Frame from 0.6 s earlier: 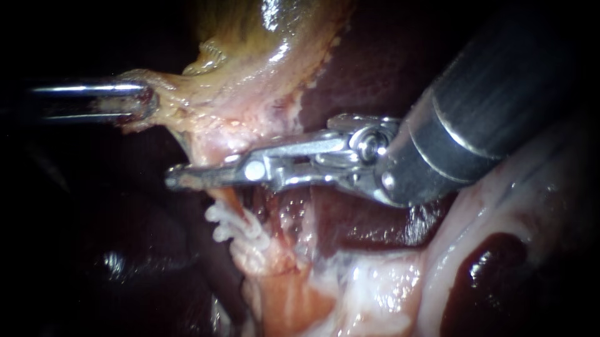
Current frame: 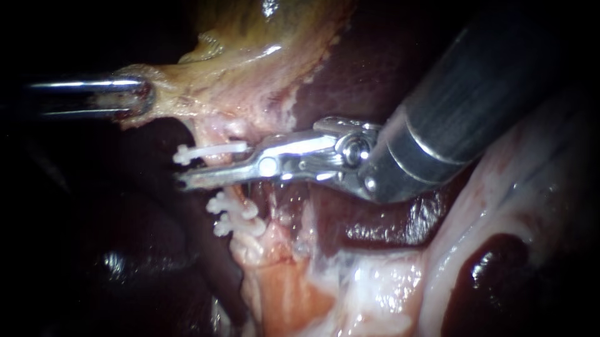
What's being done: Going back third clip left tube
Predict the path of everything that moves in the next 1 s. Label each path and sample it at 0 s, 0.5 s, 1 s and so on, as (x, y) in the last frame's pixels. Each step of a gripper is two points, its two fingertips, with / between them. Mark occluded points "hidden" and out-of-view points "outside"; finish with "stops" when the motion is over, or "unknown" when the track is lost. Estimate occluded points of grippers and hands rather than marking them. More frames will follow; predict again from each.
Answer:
right gripper: (178, 176)/(181, 186) (285, 162)/(287, 220) (356, 157)/(358, 216)

